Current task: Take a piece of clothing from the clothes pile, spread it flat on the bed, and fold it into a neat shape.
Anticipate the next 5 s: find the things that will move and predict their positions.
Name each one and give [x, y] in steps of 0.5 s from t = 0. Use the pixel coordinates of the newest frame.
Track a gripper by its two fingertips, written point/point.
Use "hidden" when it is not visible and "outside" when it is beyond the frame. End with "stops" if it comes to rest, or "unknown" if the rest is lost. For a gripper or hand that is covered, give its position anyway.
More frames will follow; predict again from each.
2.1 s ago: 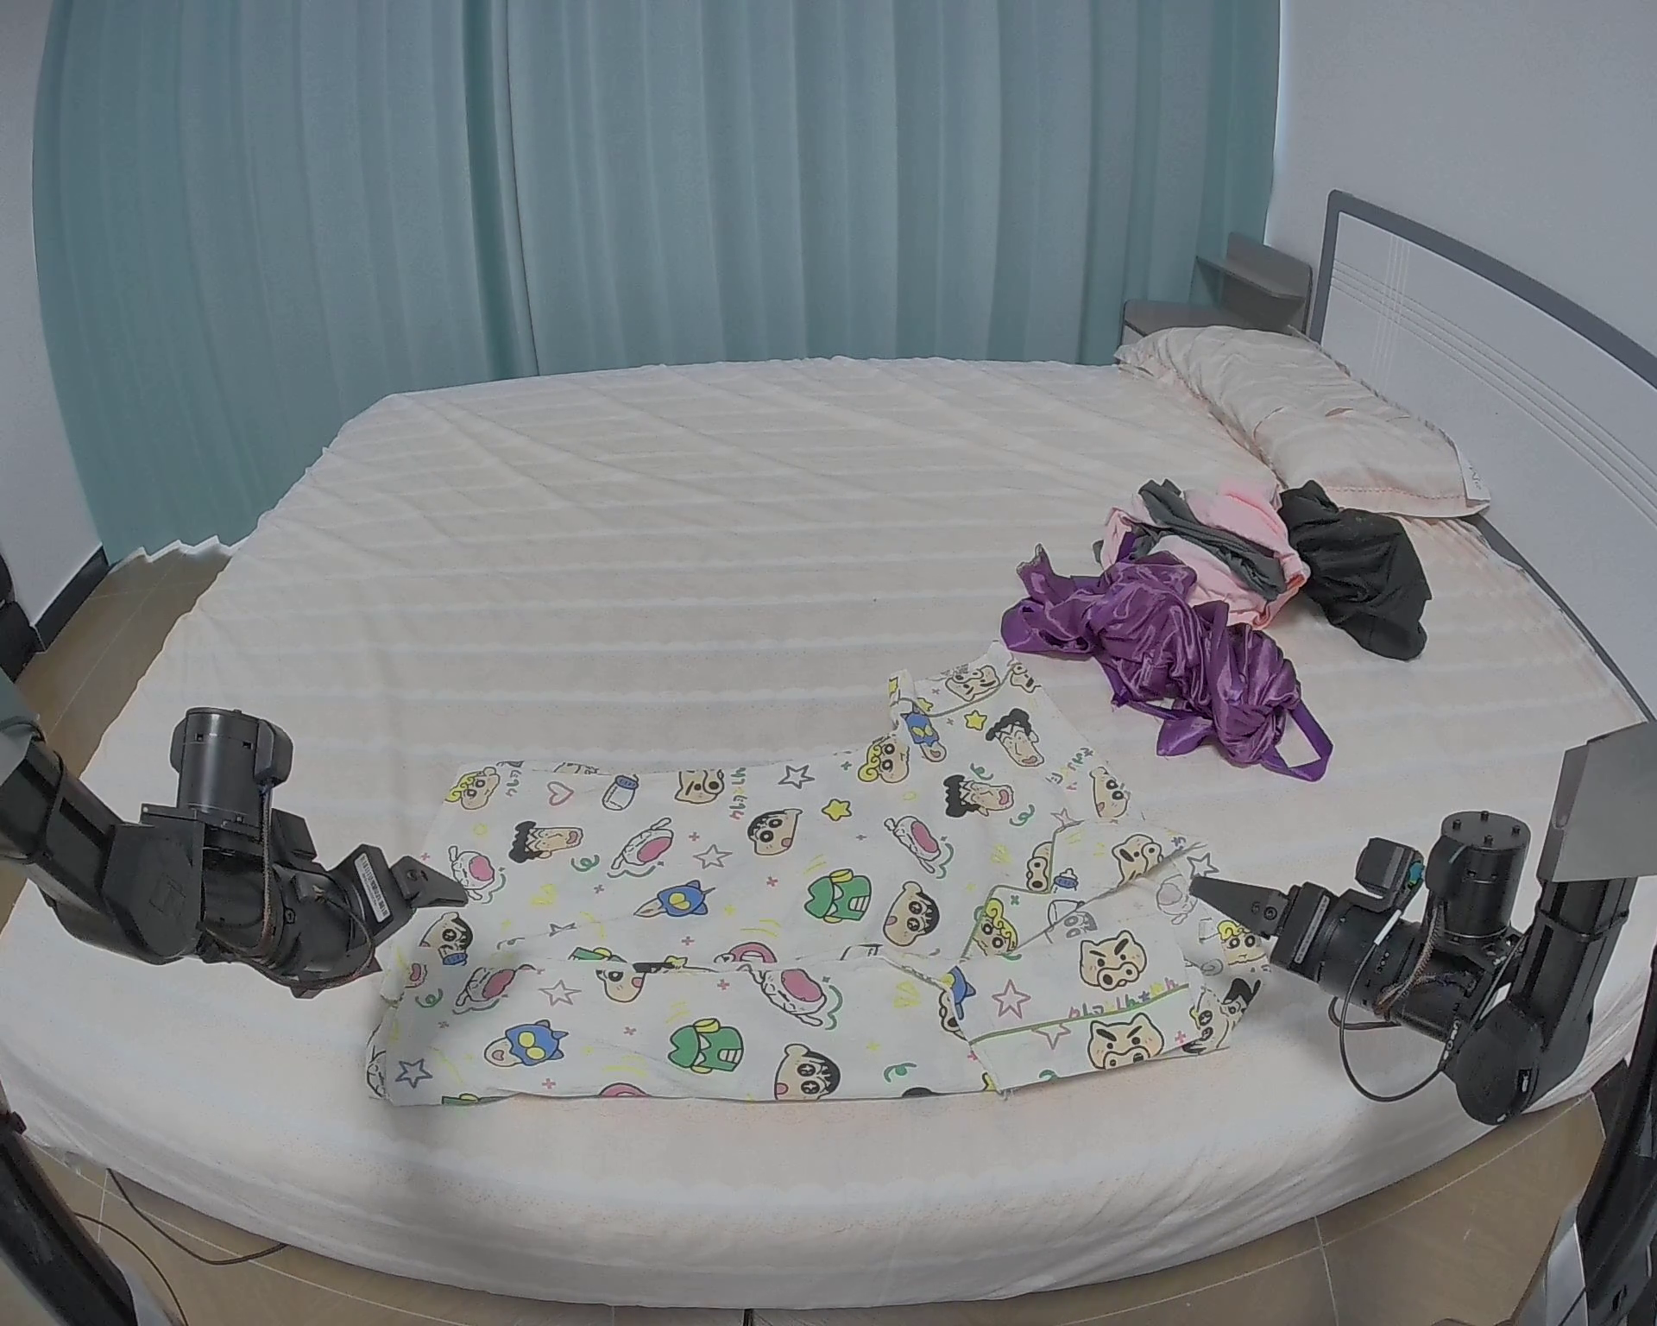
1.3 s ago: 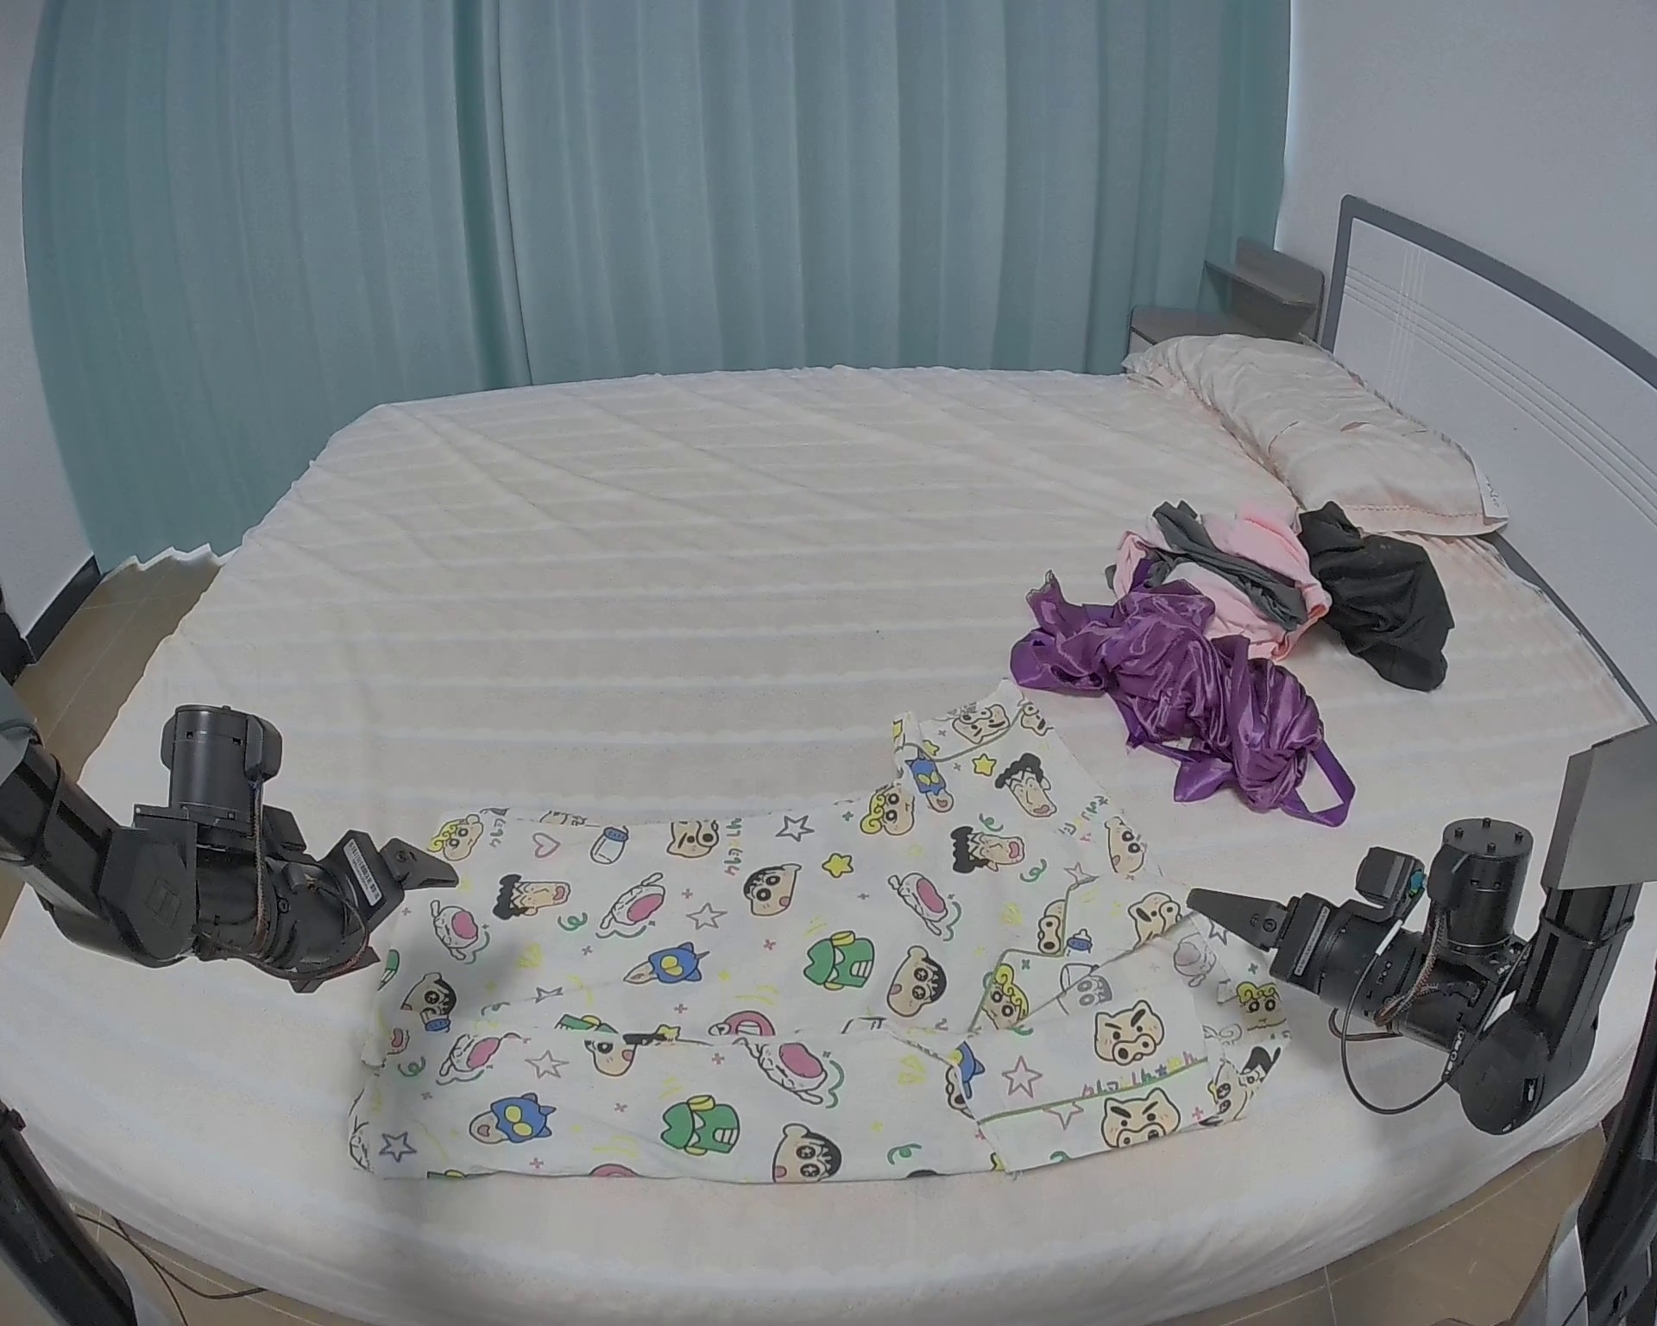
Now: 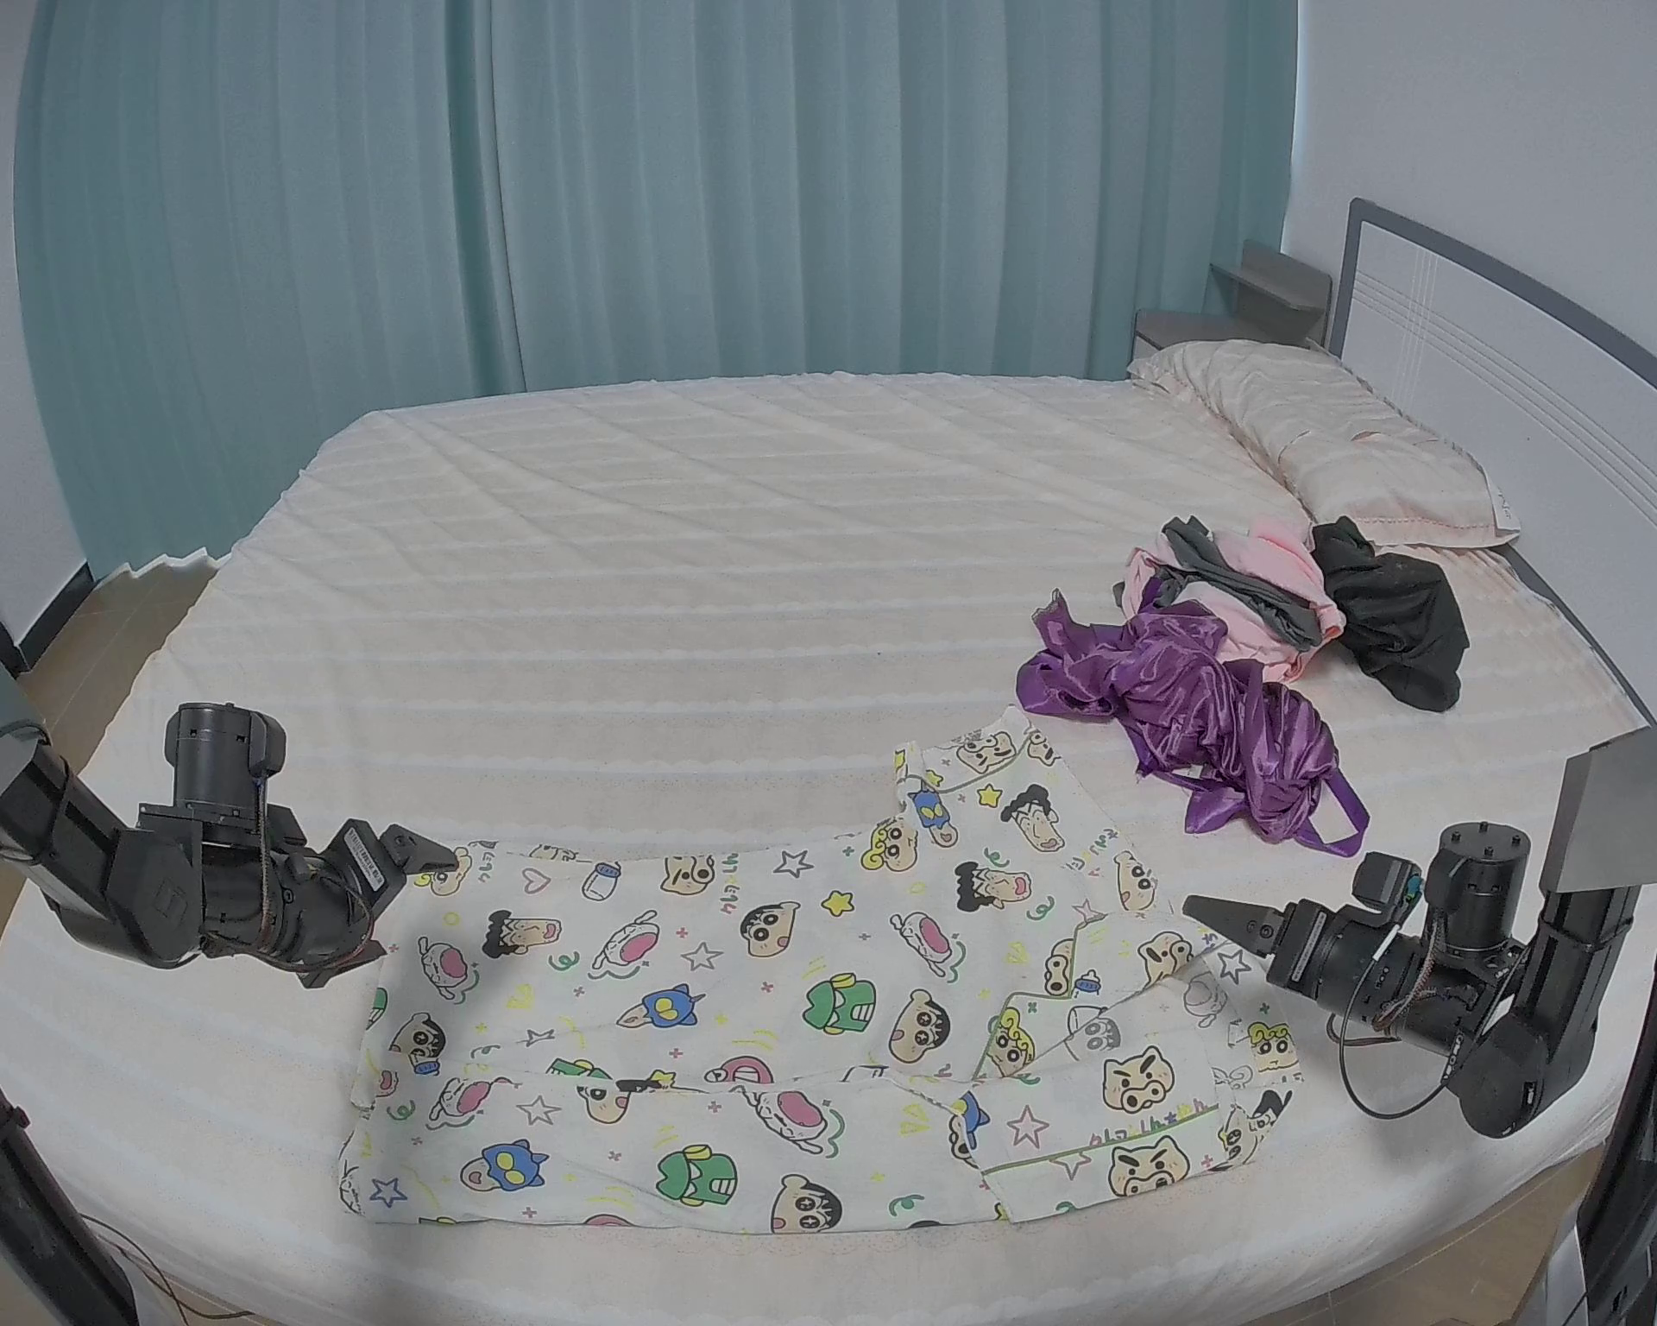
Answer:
robot's left gripper: [380, 948]/[452, 865] [384, 956]/[456, 873] [372, 904]/[444, 822] [392, 872]/[474, 824] [407, 871]/[485, 828] [415, 898]/[489, 863] [444, 879]/[449, 877] [429, 860]/[433, 858] [419, 863]/[424, 860] [413, 859]/[418, 856] [407, 847]/[412, 845]
robot's right gripper: [1191, 902]/[1254, 932] [1191, 903]/[1253, 933] [1181, 910]/[1244, 939] [1176, 915]/[1240, 943] [1170, 920]/[1234, 946] [1166, 926]/[1231, 952] [1132, 881]/[1200, 913] [1073, 769]/[1152, 804] [1029, 762]/[1112, 784] [1038, 790]/[1043, 792] [1065, 754]/[1070, 756]

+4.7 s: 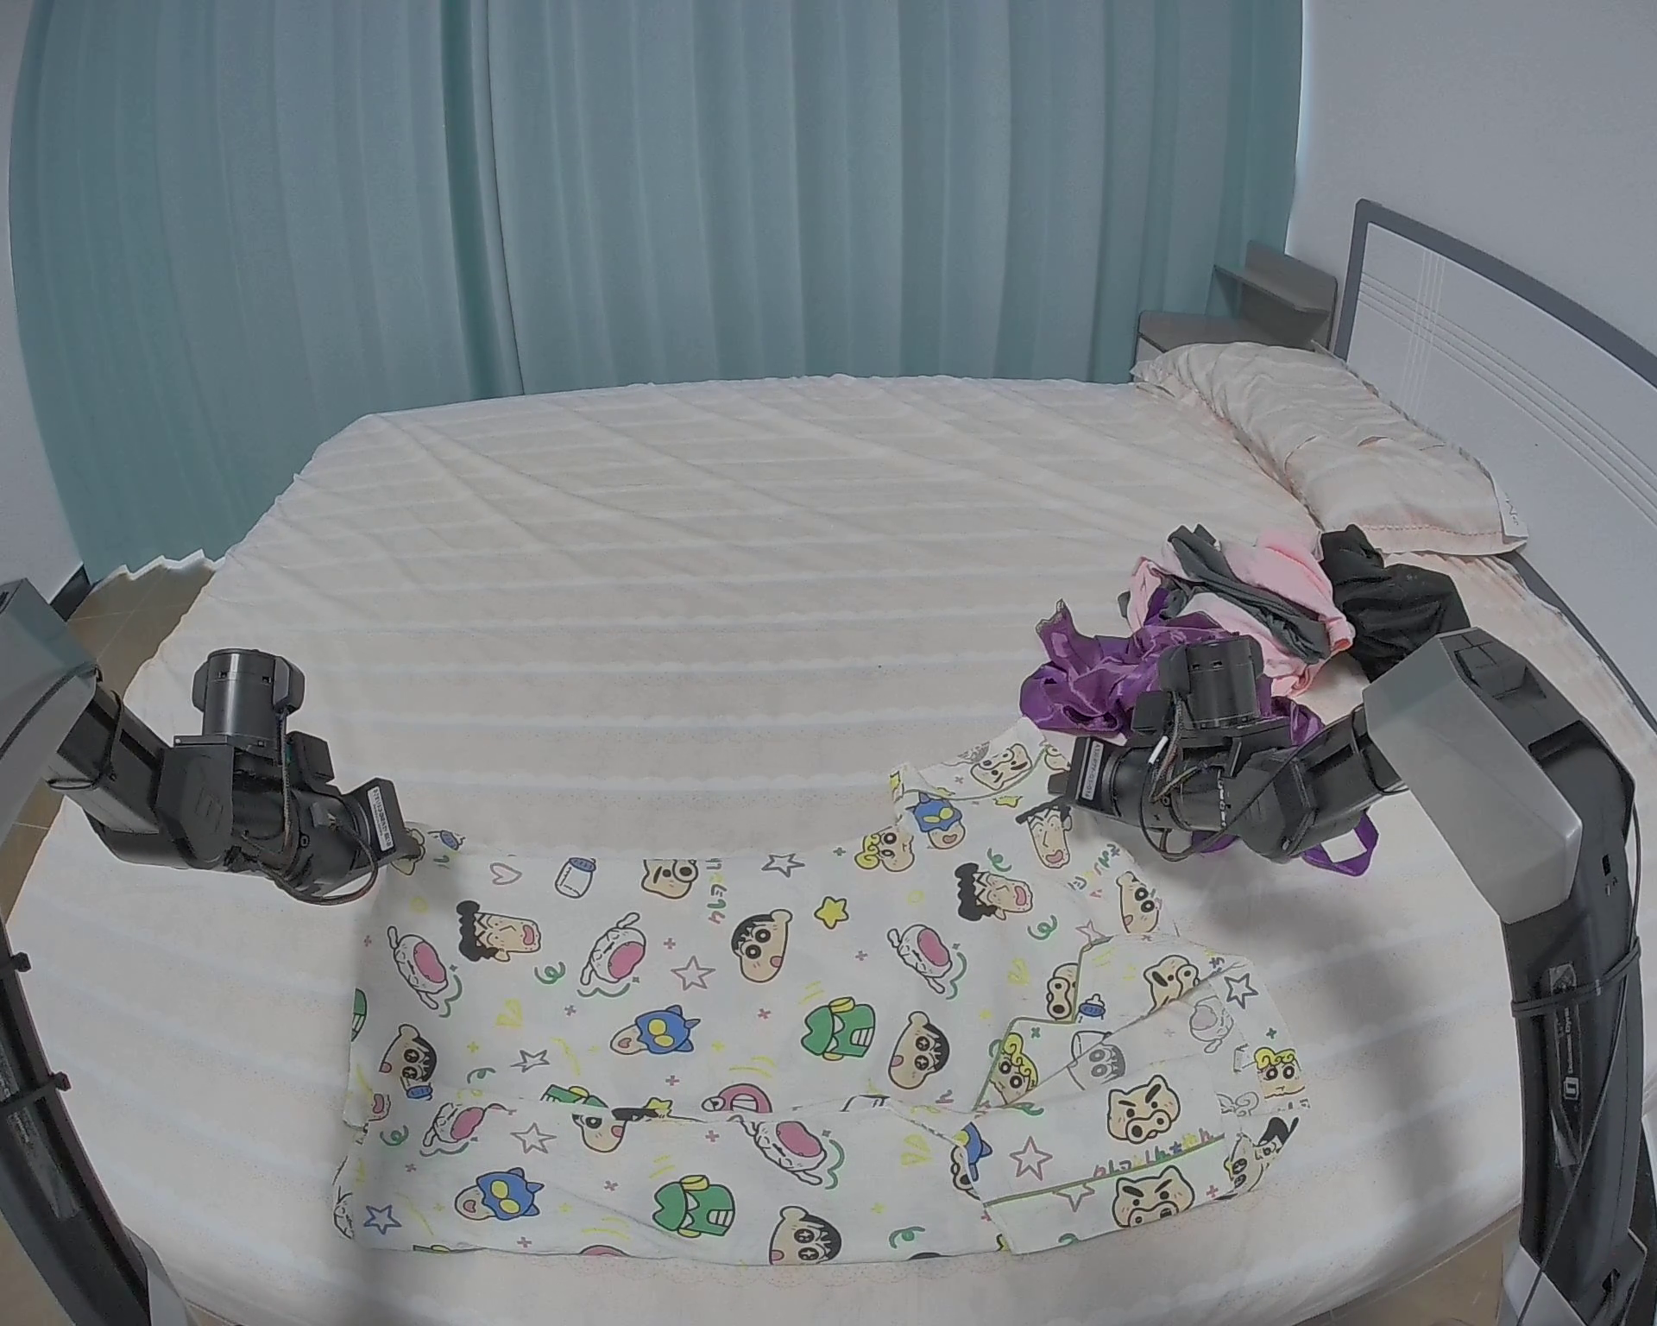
white cartoon-print shirt: [823, 1044] [818, 1036] [818, 1040] [818, 1045] [818, 1049] [818, 1075] [828, 1101] stops
robot's left gripper: [410, 854]/[414, 851] [403, 835]/[408, 832] [409, 833]/[413, 831] [408, 846]/[412, 844] [396, 875]/[401, 873] [378, 916]/[383, 914] [379, 1004]/[385, 1003] [383, 1064]/[395, 1063] [349, 1088]/[443, 1072] [339, 1053]/[415, 995] [341, 1074]/[418, 1018]
robot's right gripper: [1054, 784]/[1059, 785] [1069, 749]/[1073, 751] [1075, 725]/[1079, 726] [1084, 740]/[1089, 742] [1105, 783]/[1110, 784] [1127, 842]/[1132, 842] [1142, 936]/[1147, 936] [1155, 1003]/[1166, 1002] [1131, 992]/[1213, 1016] [1118, 995]/[1167, 1020] [1159, 1024]/[1163, 1027]

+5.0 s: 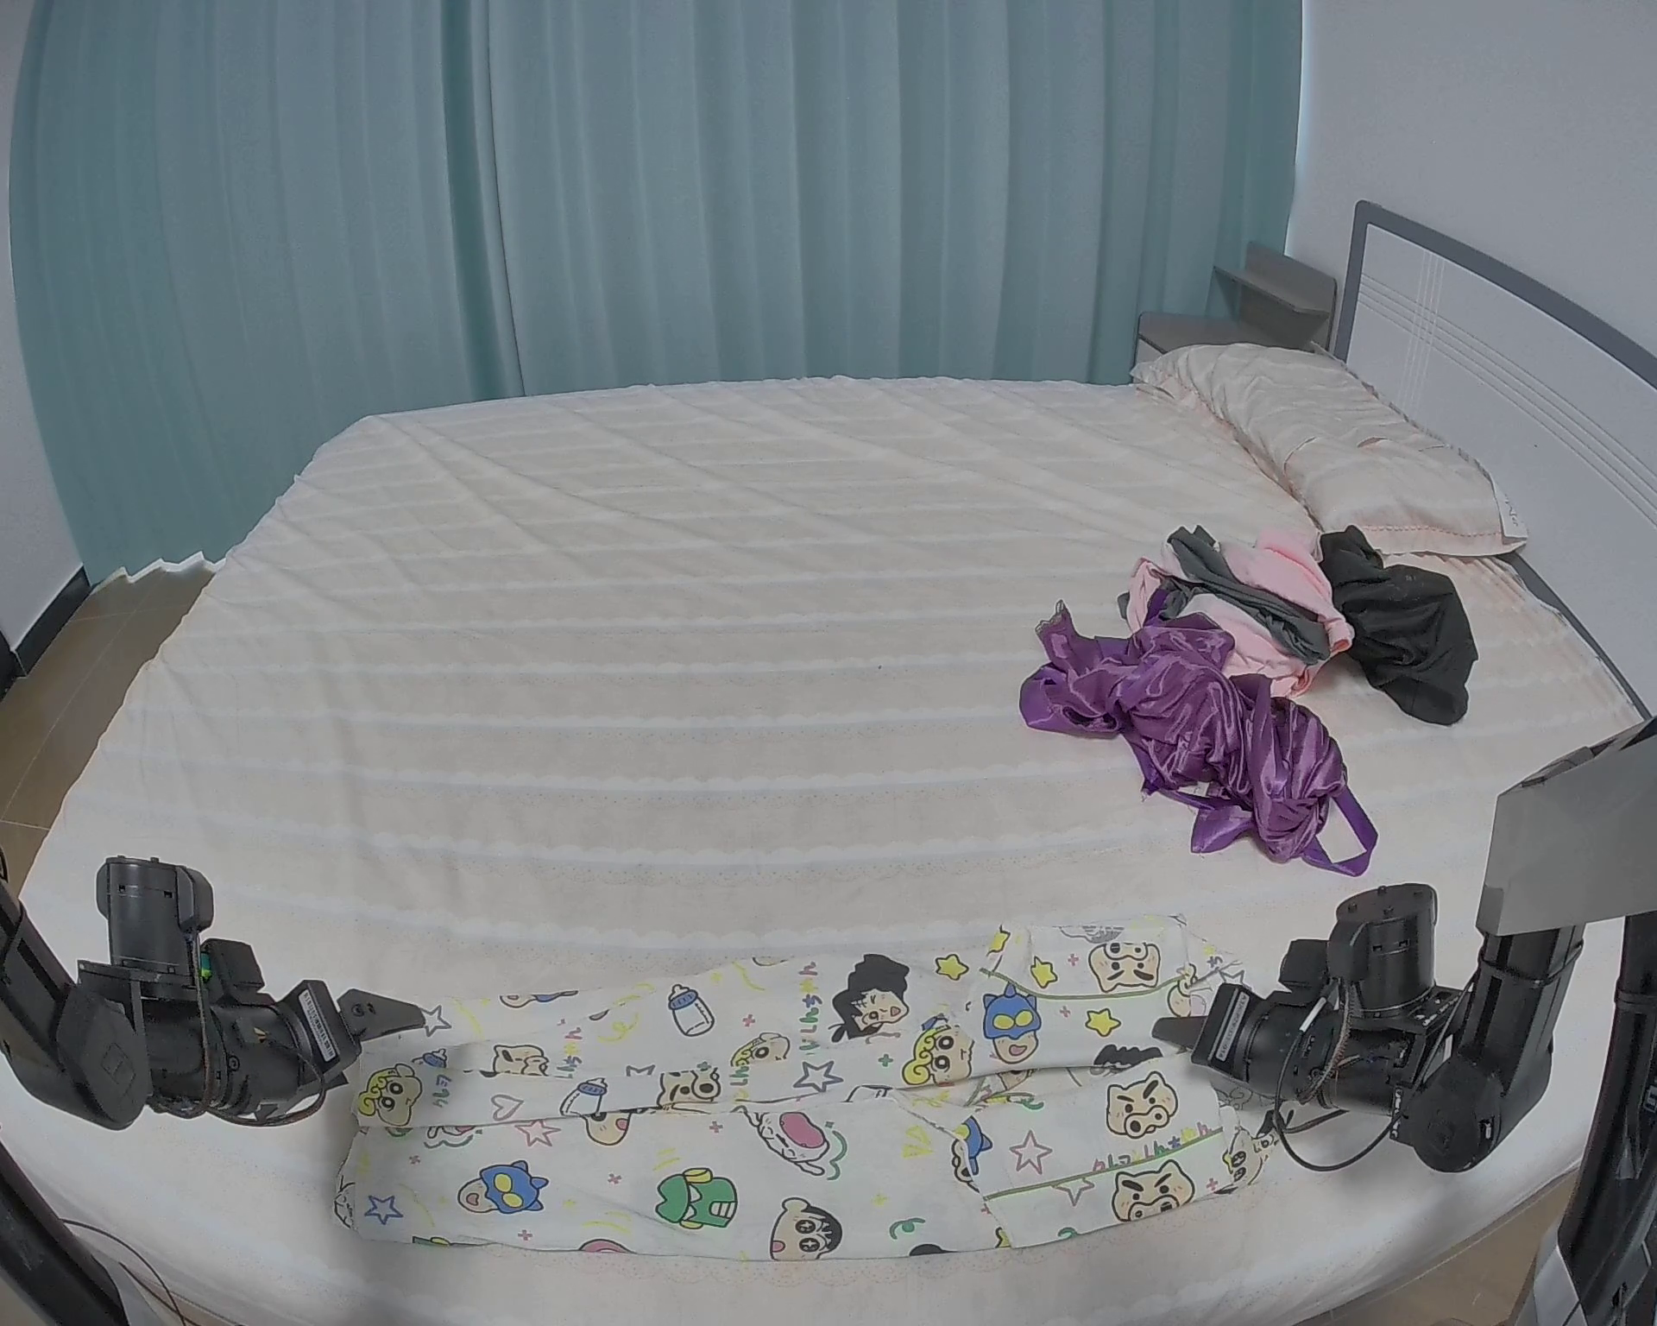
robot's left gripper: [341, 1074]/[418, 1018] [346, 1092]/[423, 1037] [353, 1104]/[430, 1049] [356, 1109]/[432, 1054] [356, 1110]/[432, 1055] [358, 1113]/[435, 1059] [358, 1113]/[435, 1059] [343, 1079]/[421, 1025] [346, 1050]/[428, 1000] [364, 1079]/[447, 1032] [383, 1077]/[439, 1047]
robot's right gripper: [1159, 1024]/[1163, 1027] [1146, 1000]/[1221, 1039] [1107, 908]/[1195, 941] [951, 943]/[1058, 933] [987, 924]/[994, 923] [970, 908]/[984, 907] [947, 895]/[1061, 901] [1026, 910]/[1132, 946] [1031, 927]/[1138, 962] [1027, 937]/[1135, 971] [1028, 941]/[1135, 975]

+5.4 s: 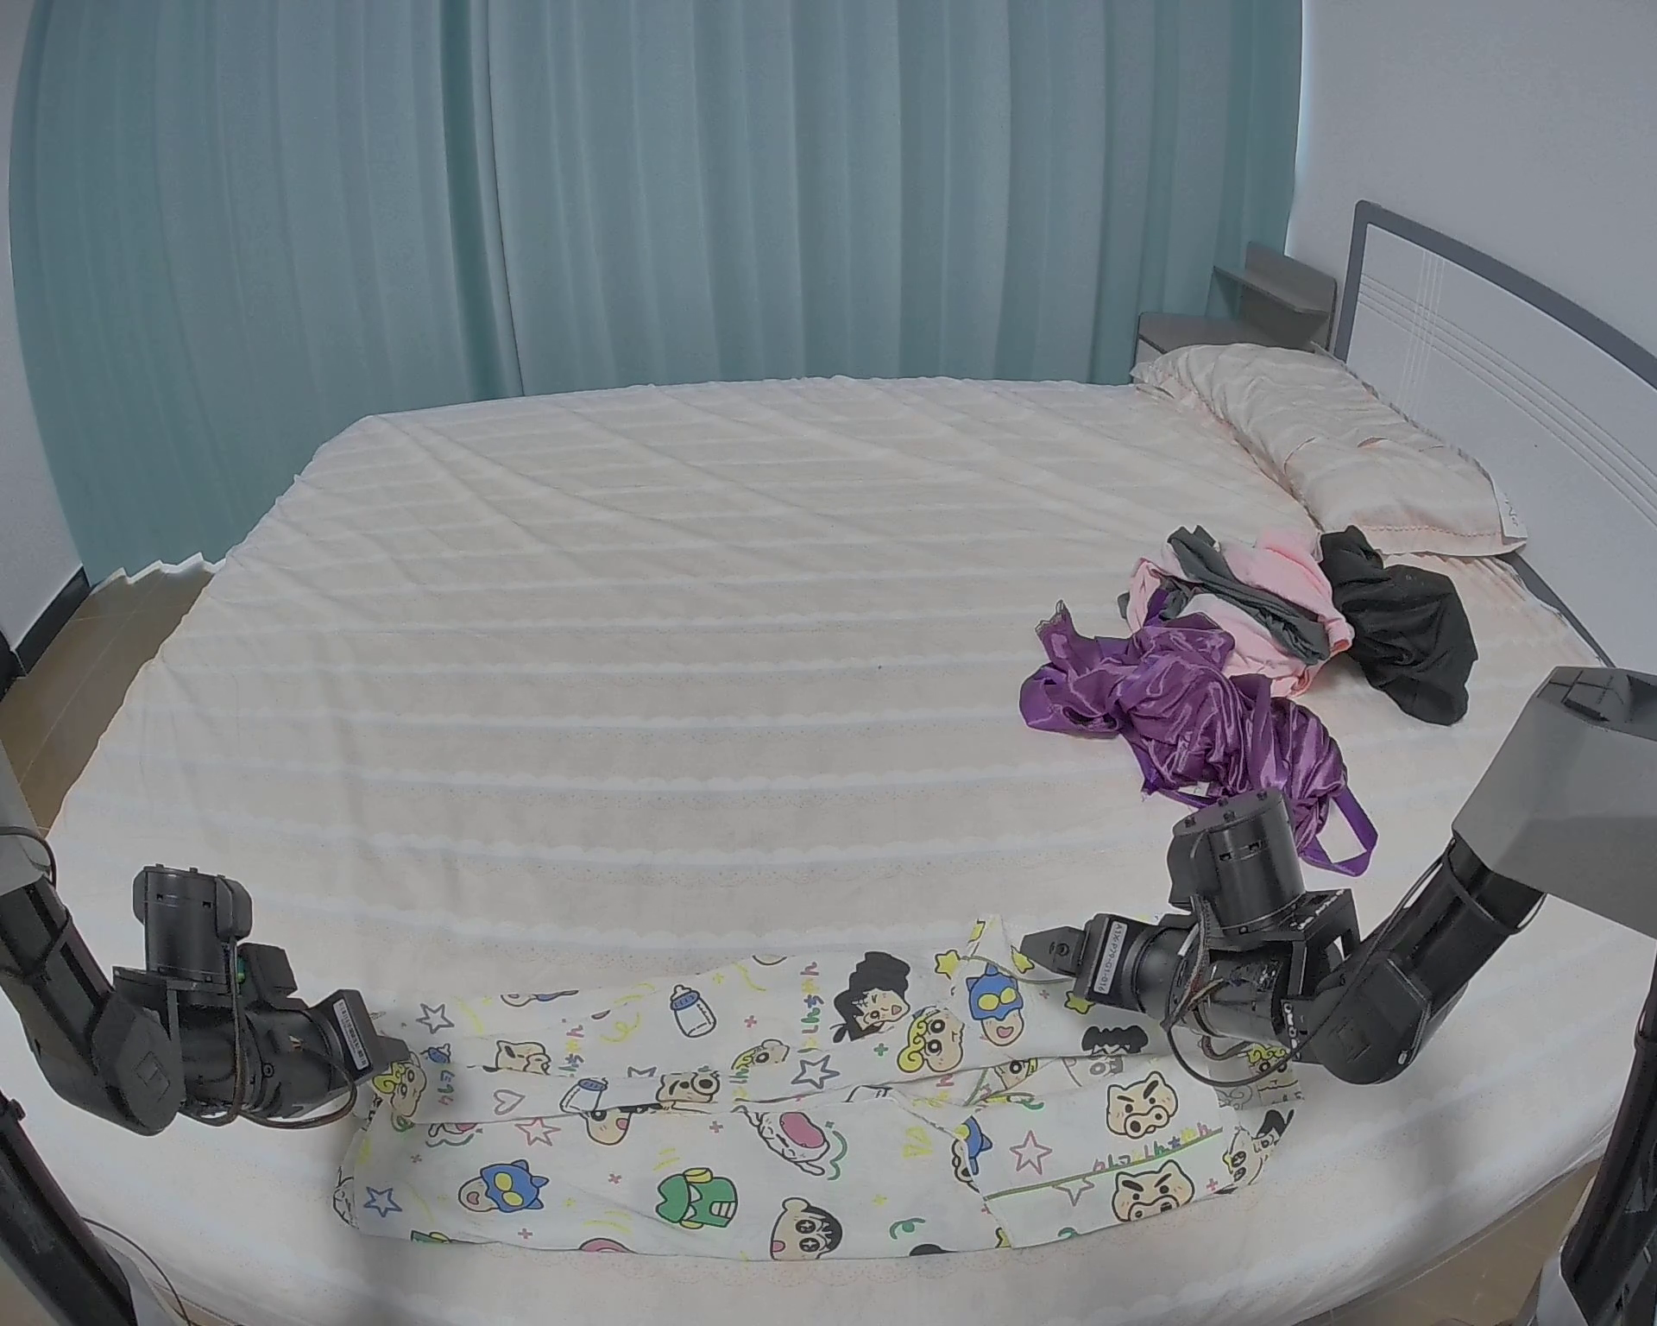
white cartoon-print shirt: [831, 1106] [812, 1096] [802, 1089] [809, 1092] [813, 1096] [812, 1094] [811, 1089] stops
robot's left gripper: [401, 1055]/[405, 1052] [385, 960]/[390, 958] [393, 873]/[397, 870] [375, 940]/[380, 937] [368, 960]/[372, 957] [368, 959]/[372, 956] [363, 943]/[367, 939] [361, 939]/[365, 936] [360, 940]/[365, 937] [358, 922]/[362, 920] [356, 878]/[360, 874]
robot's right gripper: [1032, 942]/[1141, 970] [1039, 970]/[1152, 988] [1033, 971]/[1144, 990] [1044, 956]/[1152, 984] [1119, 969]/[1216, 1017] [1105, 986]/[1164, 1023] [1146, 971]/[1150, 974] [1132, 973]/[1165, 997] [1095, 974]/[1174, 1030] [1143, 959]/[1147, 963] [1145, 868]/[1149, 872]

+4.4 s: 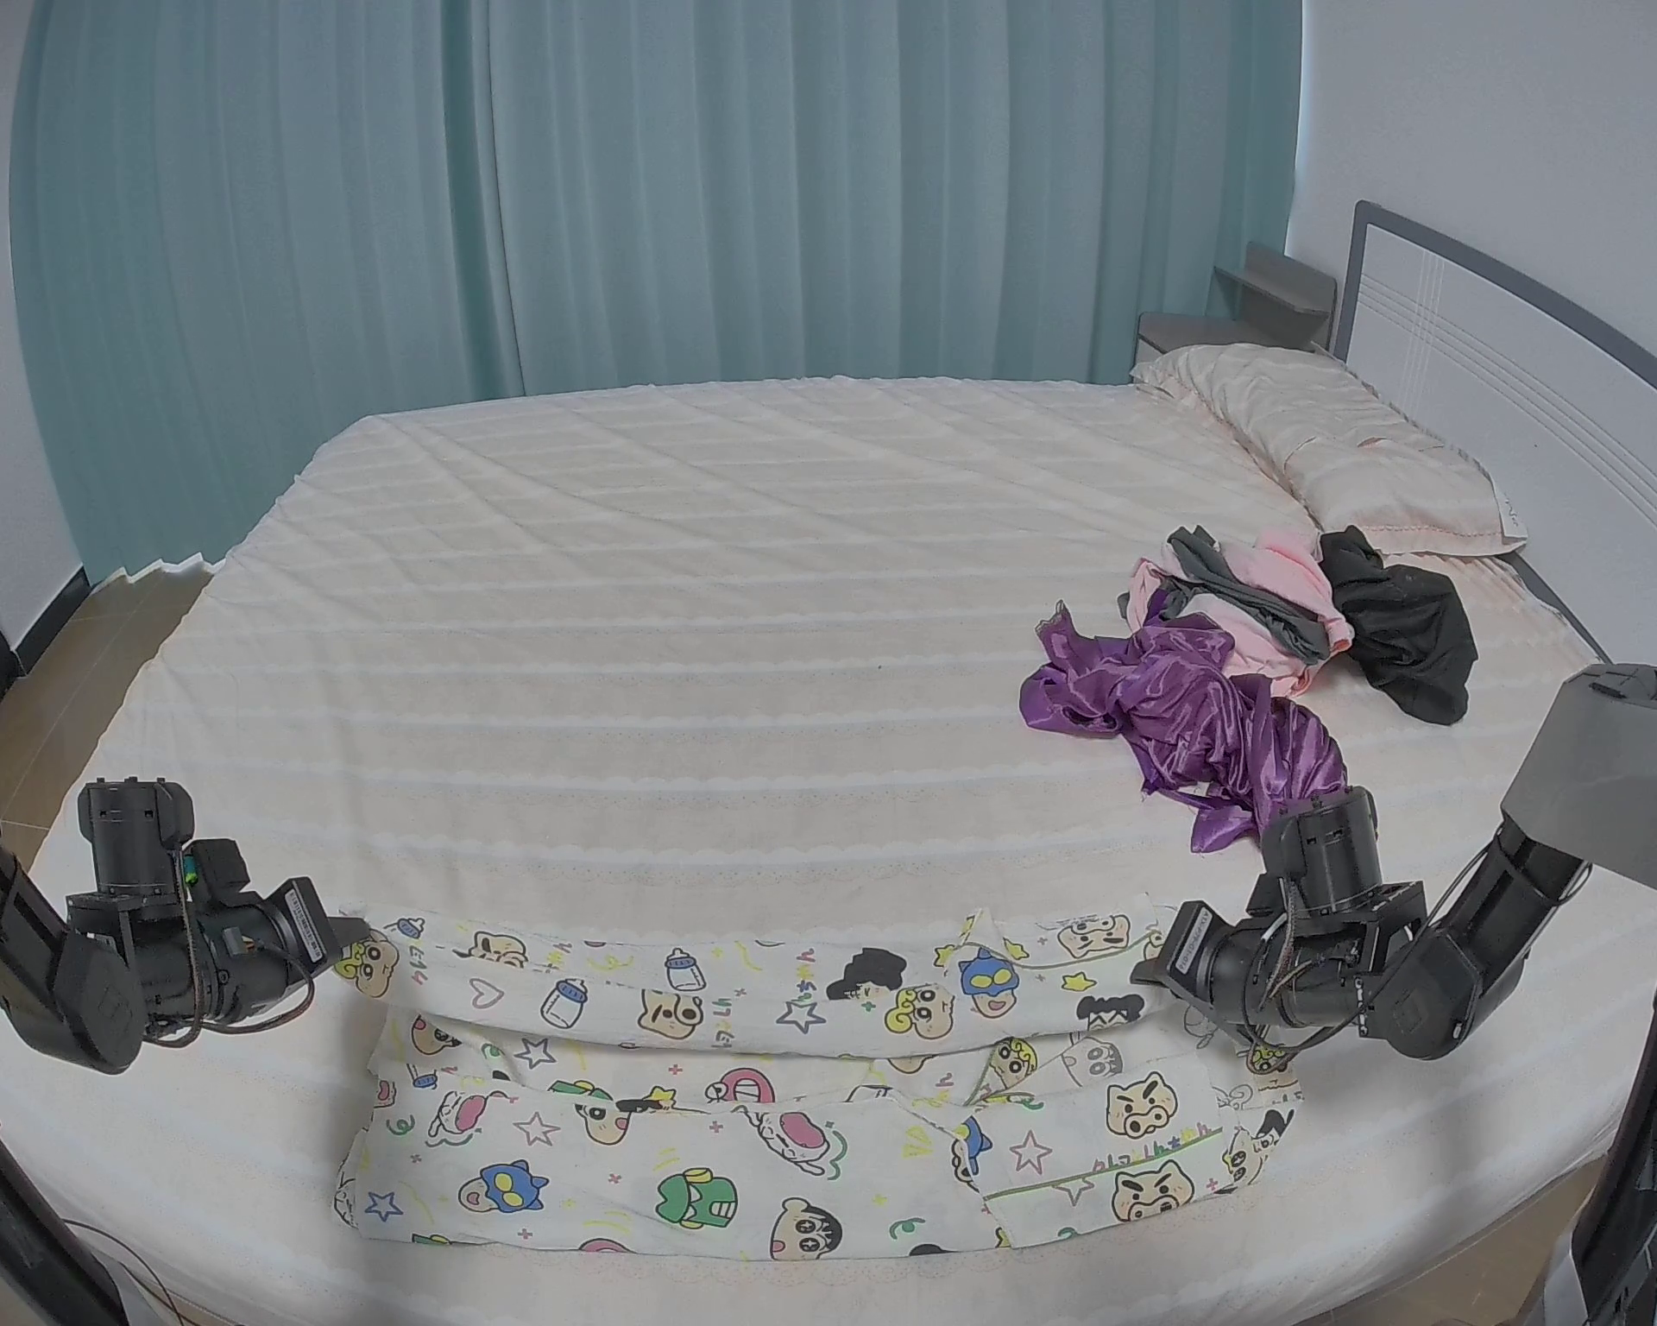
robot's left gripper: [359, 933]/[364, 930] [355, 881]/[359, 878] [359, 870]/[363, 866] [368, 900]/[372, 896] [374, 964]/[378, 961] [378, 1037]/[383, 1034] [330, 1097]/[414, 1051] [306, 1016]/[373, 940] [326, 951]/[397, 867] [358, 977]/[446, 920] [379, 986]/[467, 935]
robot's right gripper: [1137, 972]/[1142, 976] [1146, 884]/[1150, 889] [1147, 830]/[1151, 835] [1154, 868]/[1158, 872] [1164, 934]/[1169, 938] [1164, 997]/[1168, 1000] [1144, 983]/[1233, 1028] [1100, 903]/[1189, 957] [1073, 962]/[1161, 1014] [1094, 981]/[1181, 1034] [1092, 988]/[1179, 1039]

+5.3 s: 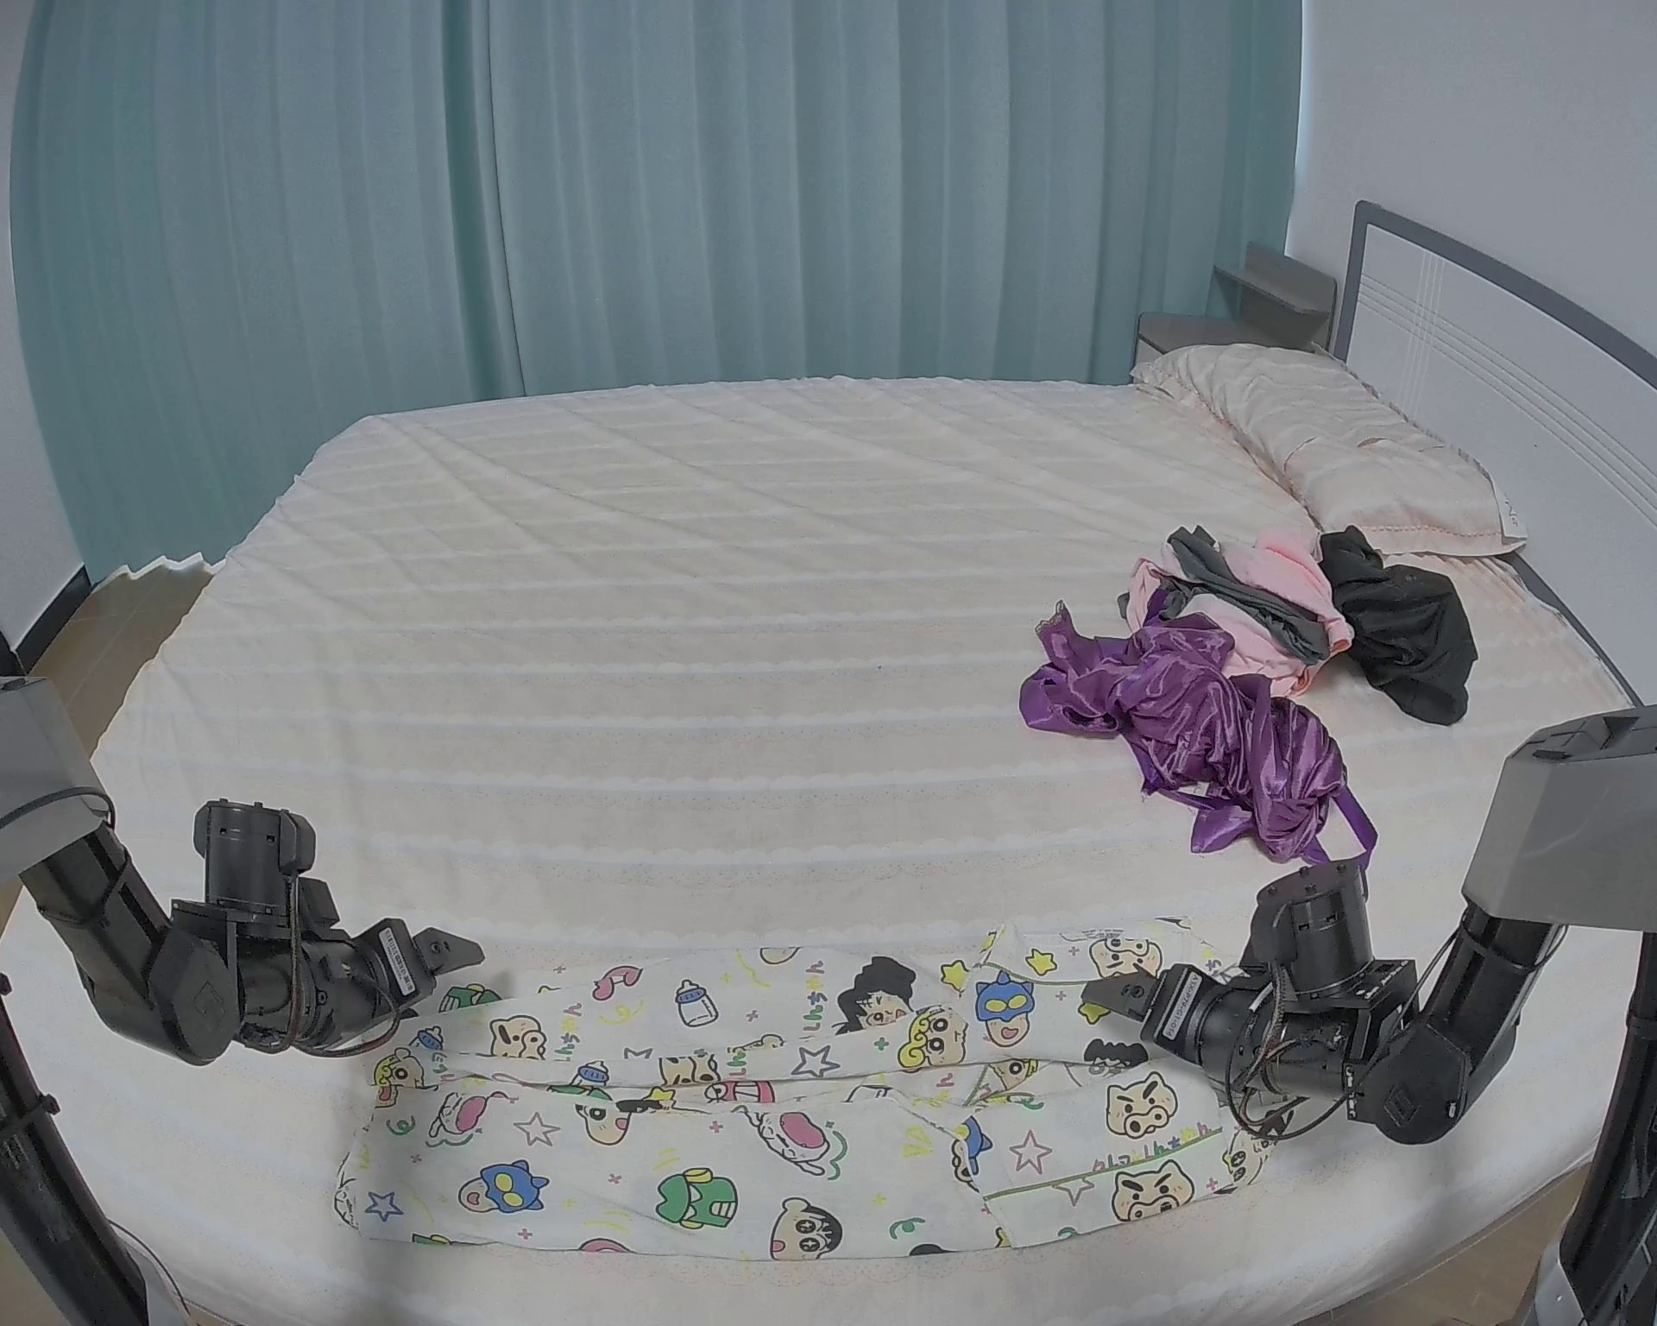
robot's left gripper: [390, 1005]/[478, 955] [396, 1033]/[487, 986] [377, 1076]/[470, 1032] [354, 995]/[446, 949] [382, 990]/[475, 944] [428, 992]/[453, 979] [414, 960]/[419, 957] [404, 919]/[409, 916] [392, 933]/[425, 912] [365, 933]/[450, 874] [458, 953]/[552, 880]

